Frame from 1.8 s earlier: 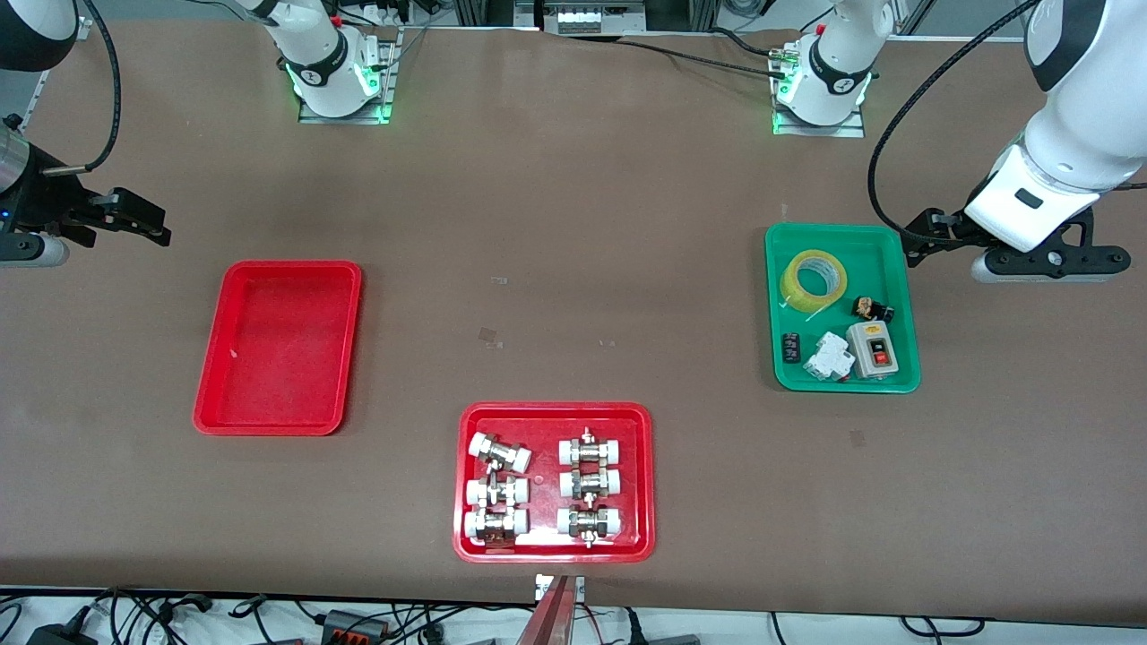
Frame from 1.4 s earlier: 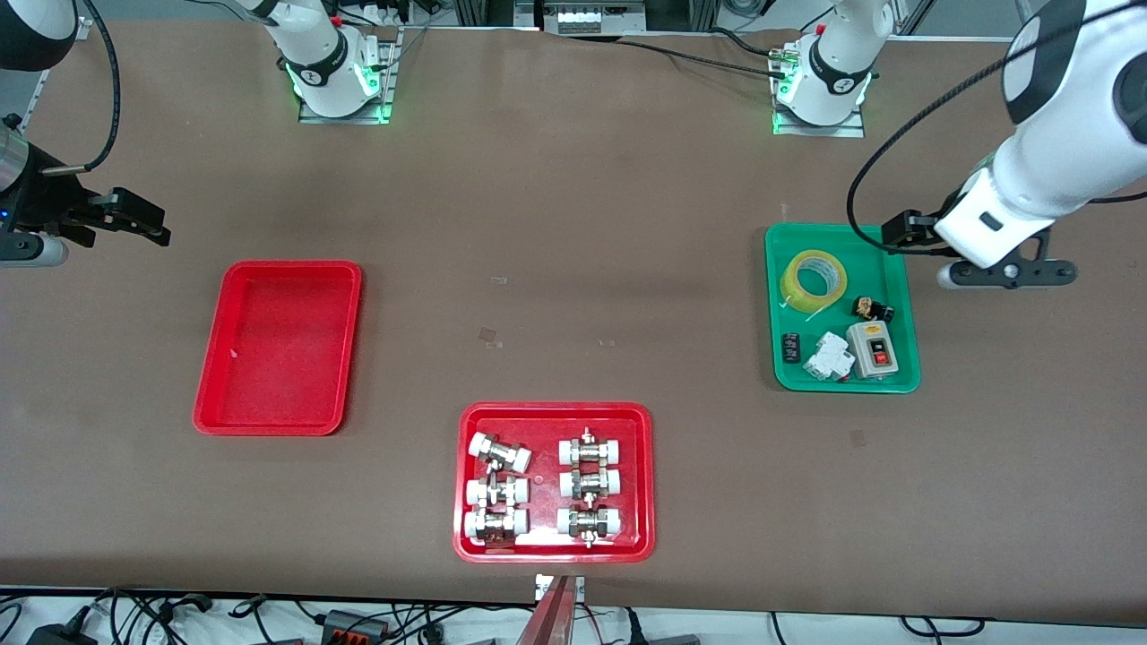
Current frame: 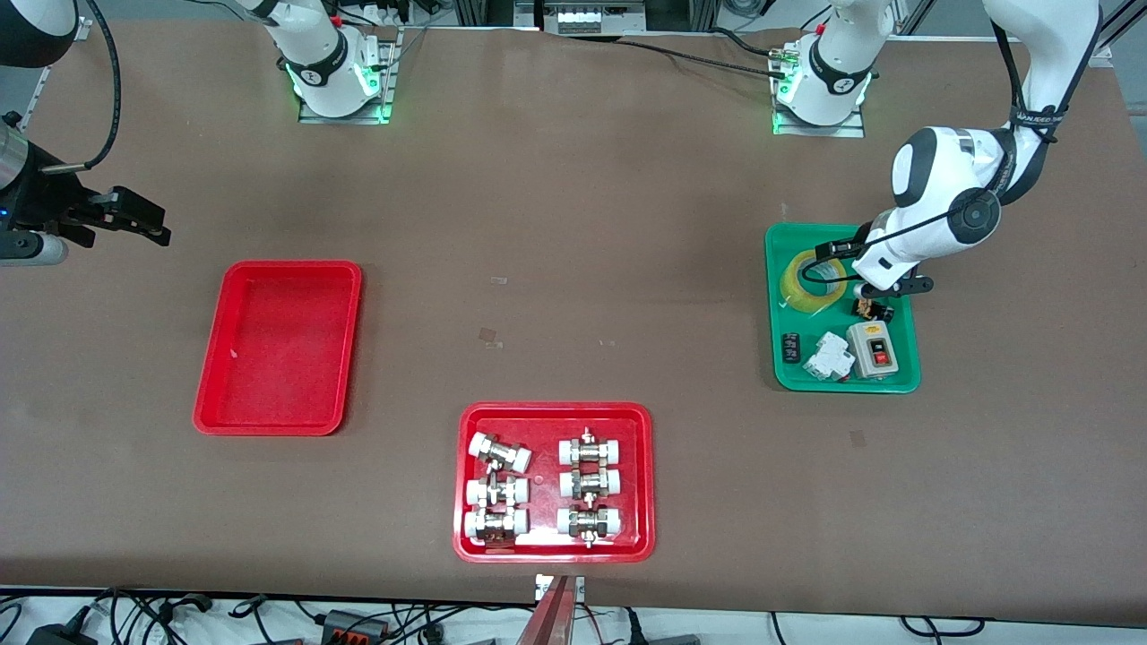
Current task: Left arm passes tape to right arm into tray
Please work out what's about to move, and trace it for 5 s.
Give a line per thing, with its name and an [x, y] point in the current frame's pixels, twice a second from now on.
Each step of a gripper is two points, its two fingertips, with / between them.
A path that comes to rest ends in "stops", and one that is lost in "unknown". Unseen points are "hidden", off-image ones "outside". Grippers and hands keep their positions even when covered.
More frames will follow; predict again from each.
yellow tape roll: [814, 281] [814, 281] [814, 281] [814, 280] [818, 267] [753, 252] [645, 274] [551, 301] [534, 311] [526, 320] [530, 332]
robot's left gripper: [819, 256]/[860, 251] [818, 262]/[850, 257] [815, 270]/[846, 265] [829, 272]/[839, 270] [853, 268]/[865, 268] [786, 256]/[797, 258] [655, 269]/[666, 270] [566, 302]/[575, 302] [537, 308]/[547, 308] [544, 314]/[554, 315] [551, 331]/[560, 331]
robot's right gripper: [93, 241]/[163, 240] [93, 241]/[163, 240] [93, 241]/[162, 240] [92, 241]/[162, 240] [102, 242]/[172, 240] [181, 260]/[243, 252] [252, 306]/[298, 289] [375, 324]/[417, 298] [444, 343]/[483, 317] [465, 344]/[505, 316] [483, 337]/[522, 308]

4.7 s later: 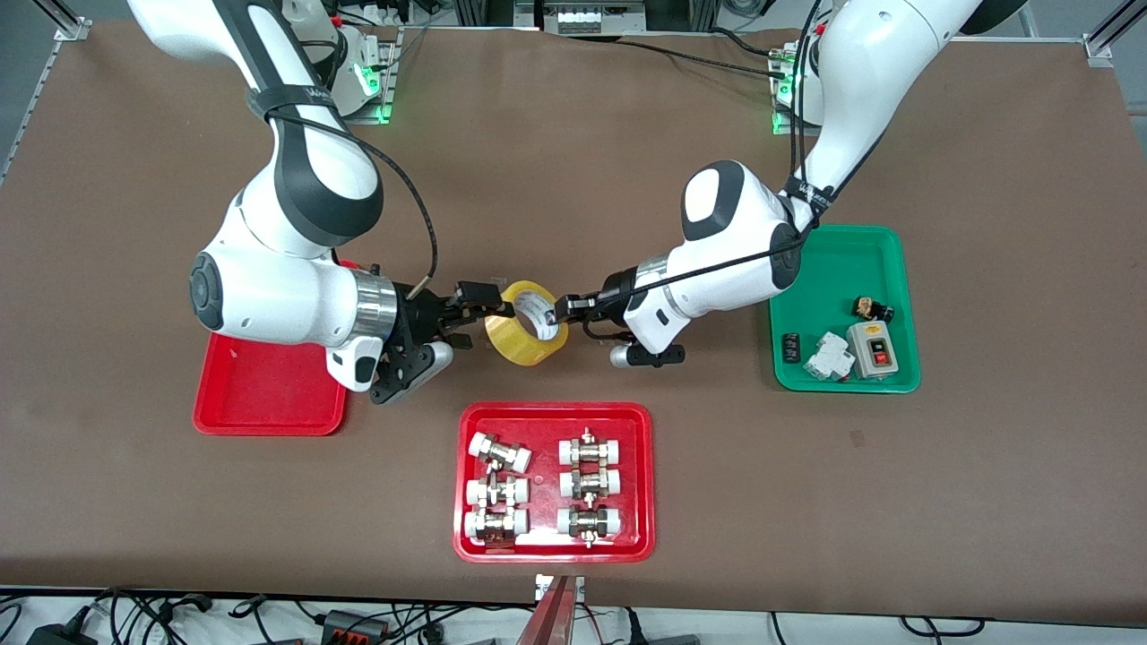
yellow tape roll: [527, 322] [532, 337] [532, 337] [532, 337] [533, 337] [534, 337] [534, 337] [534, 337] [451, 346] [333, 356] [287, 340]
robot's left gripper: [546, 320]/[556, 320] [552, 332]/[561, 333] [552, 333]/[562, 333] [553, 333]/[562, 334] [553, 333]/[562, 334] [553, 334]/[563, 334] [550, 335]/[568, 337] [606, 334]/[649, 344] [754, 280]/[809, 295] [876, 267]/[944, 273] [867, 265]/[933, 271]
robot's right gripper: [471, 341]/[511, 312] [484, 338]/[523, 308] [485, 341]/[525, 311] [495, 342]/[535, 312] [498, 341]/[535, 314] [504, 340]/[527, 323] [505, 339]/[528, 322] [505, 339]/[528, 322] [470, 345]/[493, 330] [298, 351]/[313, 349] [262, 338]/[271, 335]

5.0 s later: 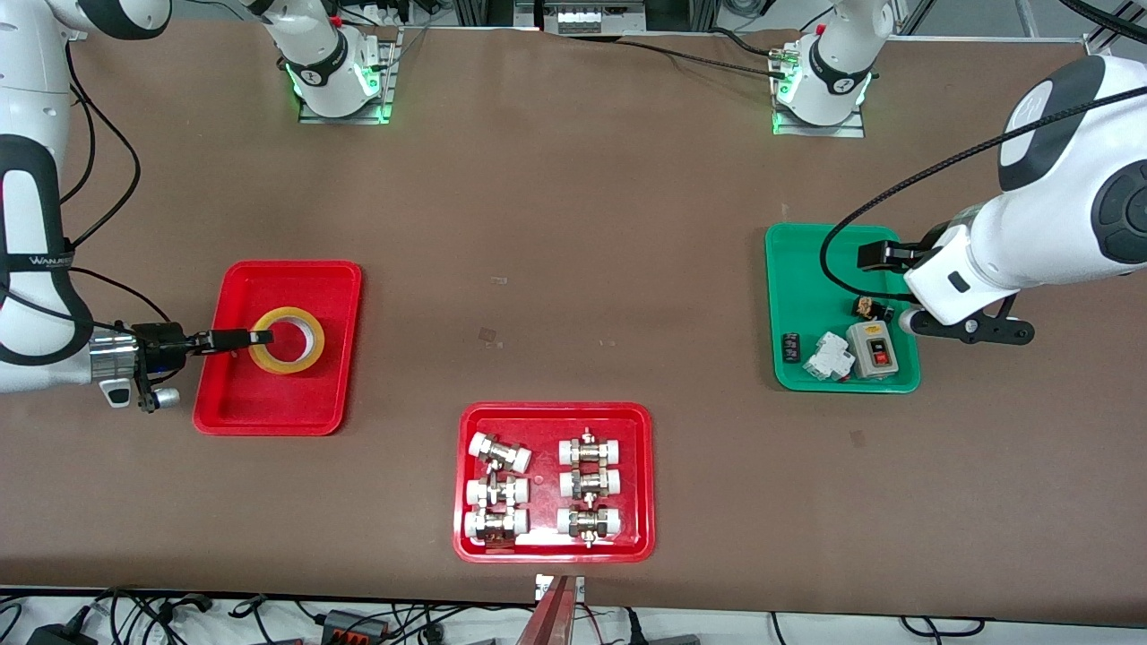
robot's left gripper: [867, 264]/[934, 270] [857, 262]/[924, 268] [881, 262]/[949, 267] [898, 263]/[963, 263] [954, 257]/[1026, 255] [950, 245]/[1026, 244] [944, 242]/[1016, 242] stops
robot's right gripper: [262, 338]/[272, 335] [269, 327]/[276, 323] [267, 331]/[275, 325] [255, 339]/[274, 327] [257, 355]/[287, 335] [242, 360]/[276, 336] [212, 381]/[259, 353] [161, 333]/[221, 324] [100, 302]/[170, 303] [59, 316]/[134, 319] [46, 295]/[123, 298]

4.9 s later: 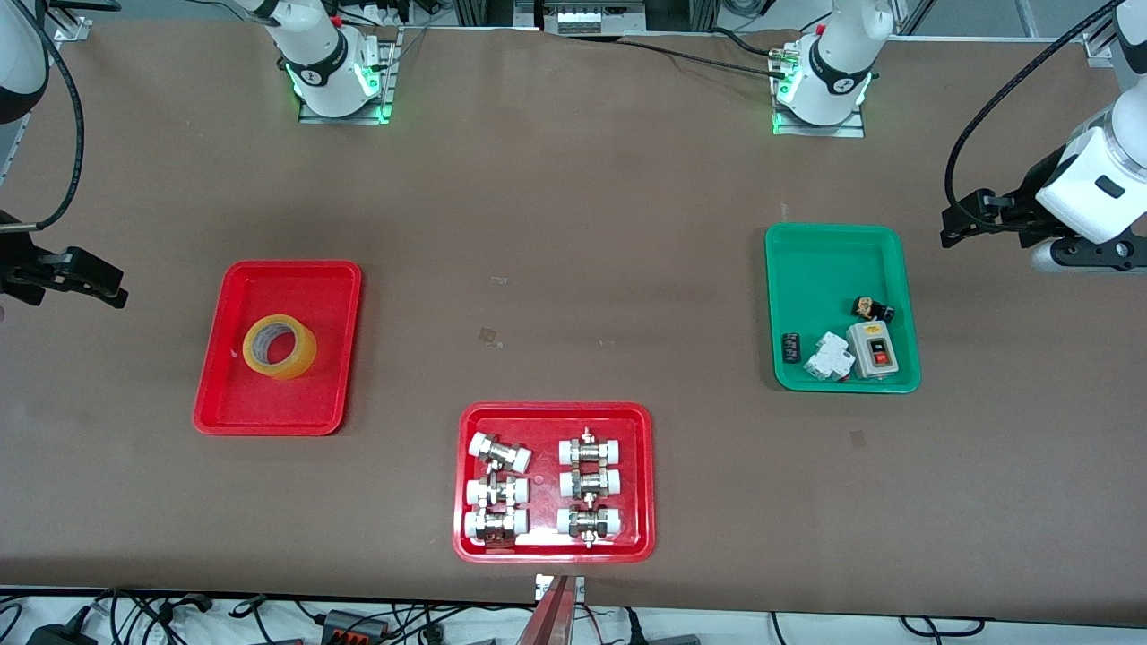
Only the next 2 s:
robot's right gripper: [43, 297]/[120, 301] [73, 270]/[145, 272] [84, 246]/[154, 248] stops

